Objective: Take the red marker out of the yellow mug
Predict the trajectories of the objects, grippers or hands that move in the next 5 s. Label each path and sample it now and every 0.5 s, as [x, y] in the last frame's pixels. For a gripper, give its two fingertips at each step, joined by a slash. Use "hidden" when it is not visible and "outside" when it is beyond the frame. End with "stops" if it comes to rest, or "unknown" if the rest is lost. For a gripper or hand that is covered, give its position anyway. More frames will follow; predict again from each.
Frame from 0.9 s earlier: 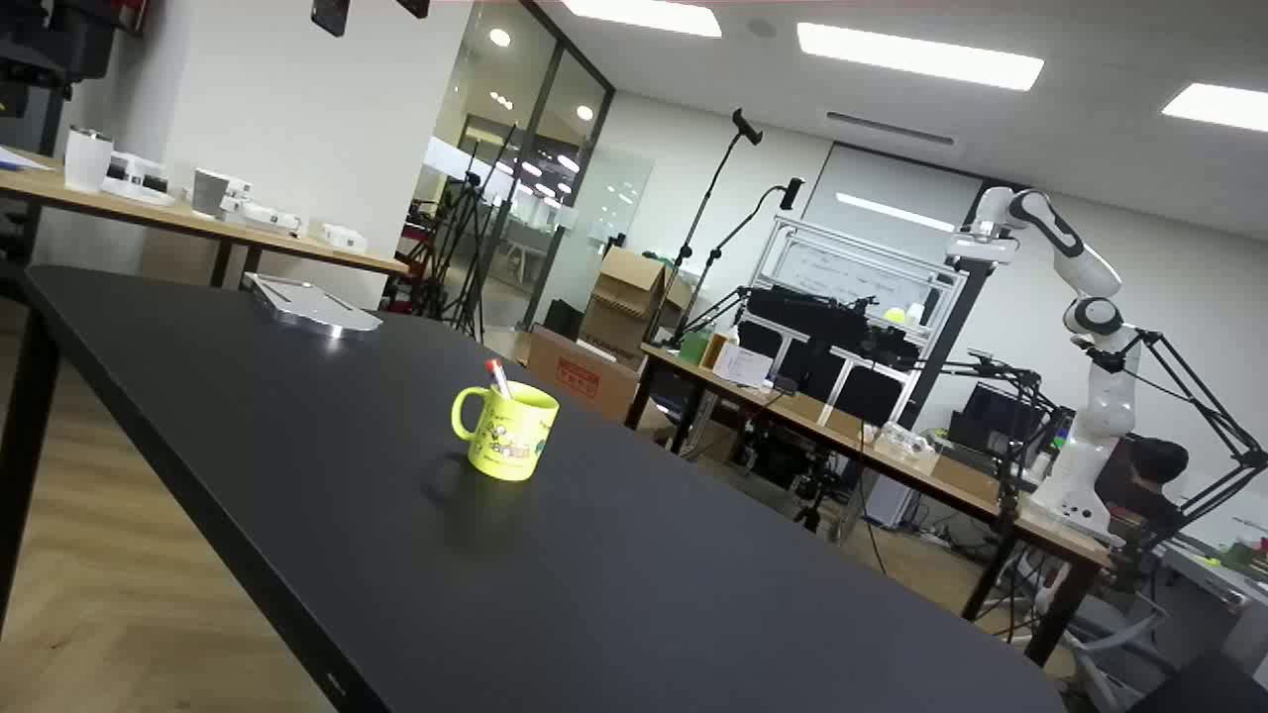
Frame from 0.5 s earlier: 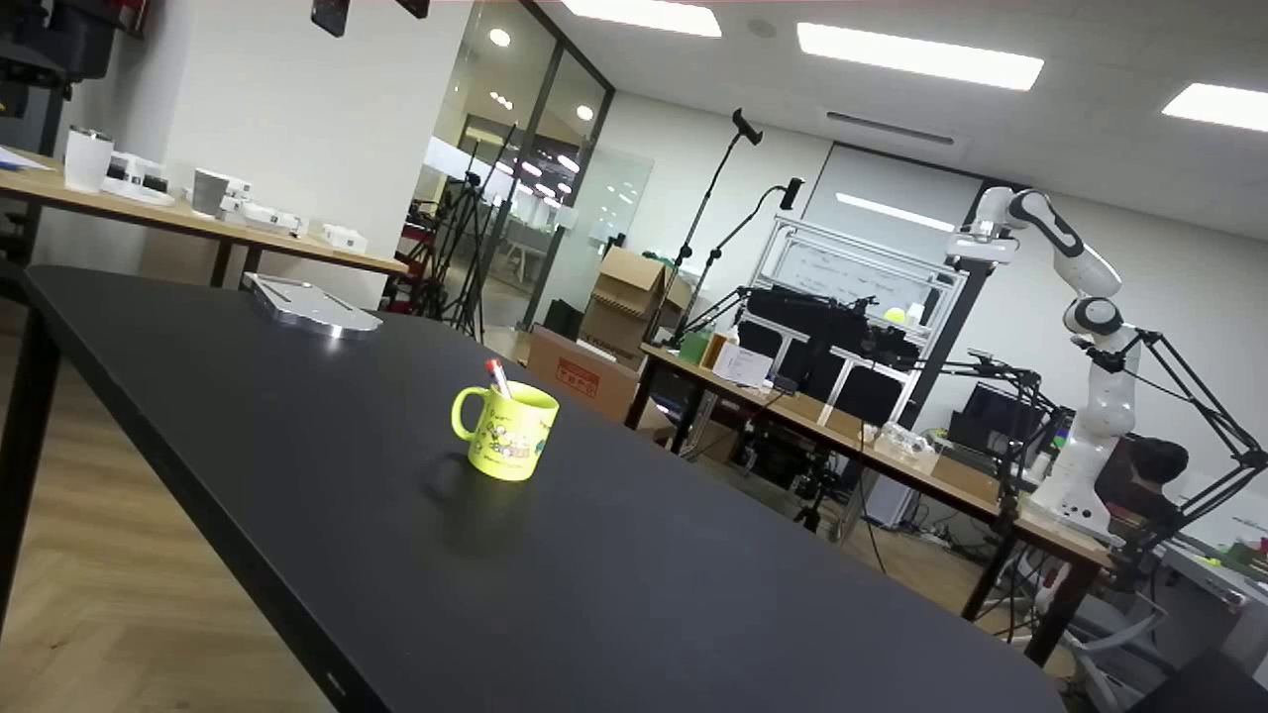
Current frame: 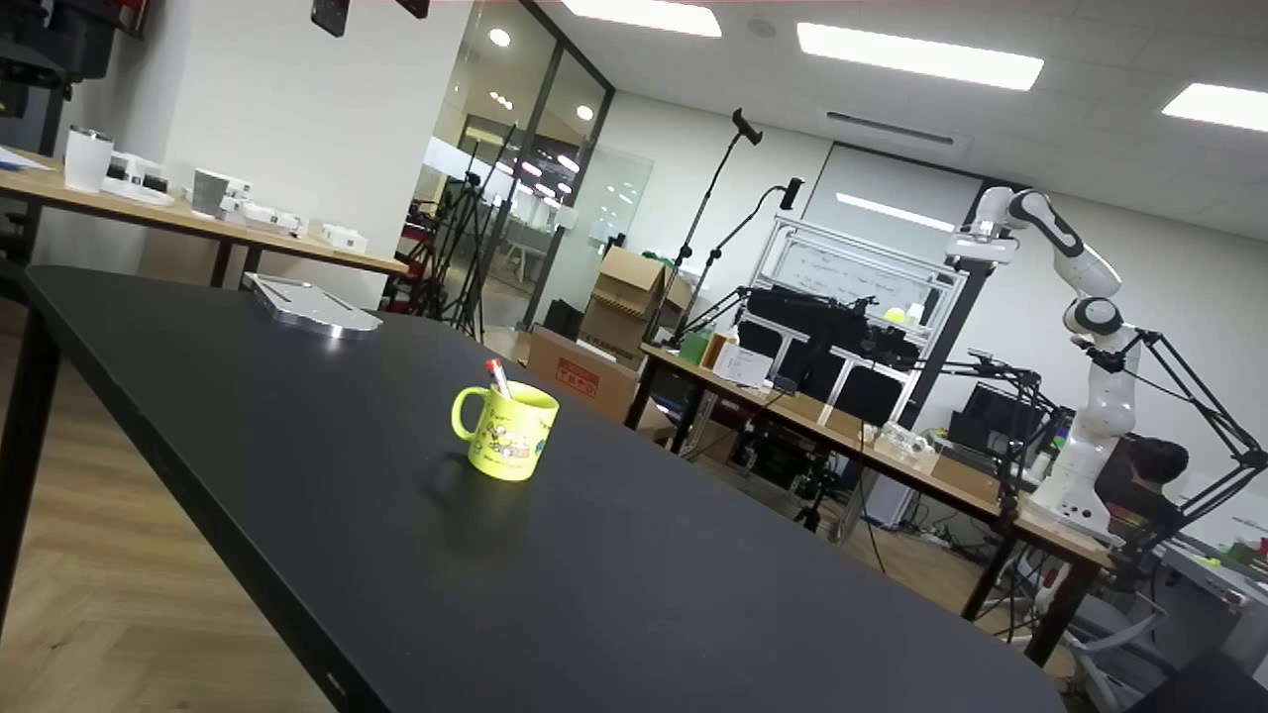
red marker: [511, 414] [511, 414] [511, 414] [511, 414] [511, 414] [511, 414] [511, 414] [511, 414] [511, 414] [511, 409] [524, 366]
gripper: [412, 7]/[334, 24] [497, 95]/[403, 104] [597, 196]/[508, 202] [530, 249]/[448, 248] [522, 292]/[442, 288] [527, 297]/[448, 296] [530, 332]/[453, 338] [539, 354]/[466, 361] [531, 369]/[482, 374] [515, 372]/[499, 374] [524, 334]/[510, 334]

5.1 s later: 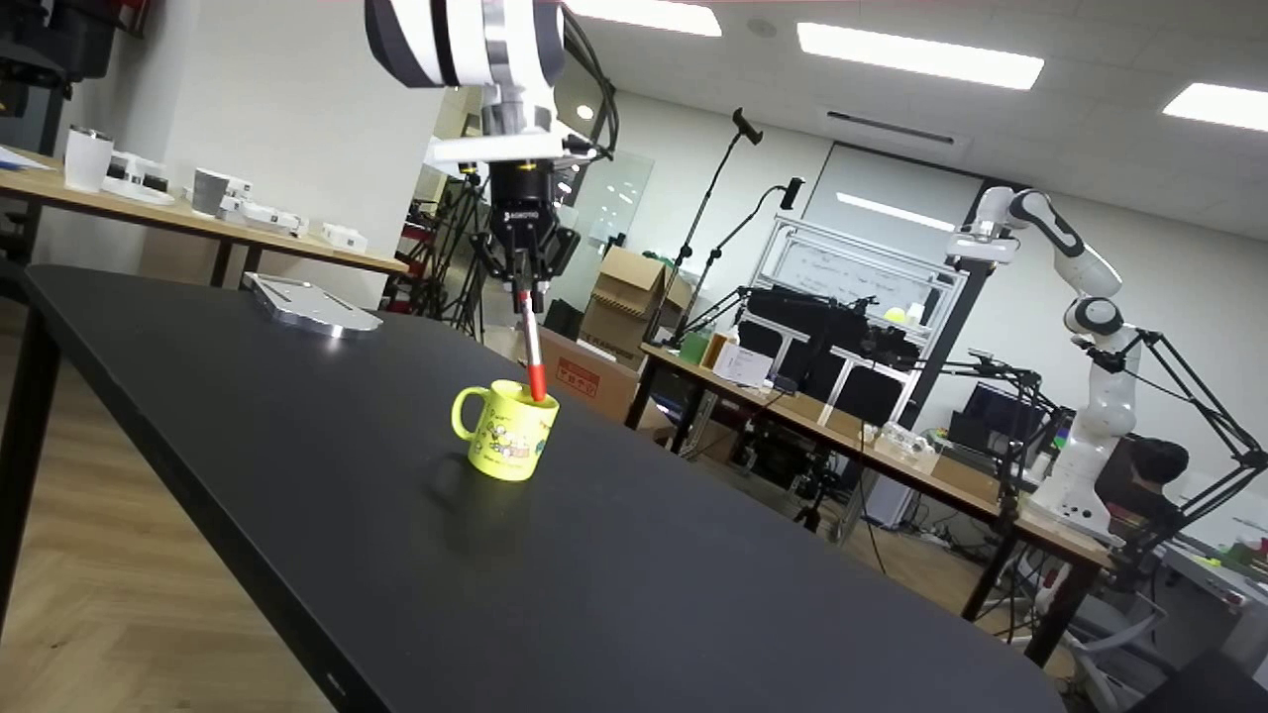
red marker: [531, 347] [567, 315] [538, 403] [510, 470] [505, 481] [554, 502] [600, 537] [631, 569] [655, 582] [646, 595] [617, 611]
gripper: [537, 311]/[522, 311] [586, 254]/[569, 254] [595, 357]/[576, 346] [558, 447]/[544, 429] [554, 445]/[541, 427] [600, 467]/[587, 449] [657, 511]/[644, 492] [677, 537]/[664, 520] [724, 554]/[710, 538] [705, 572]/[691, 557] [664, 591]/[650, 576]

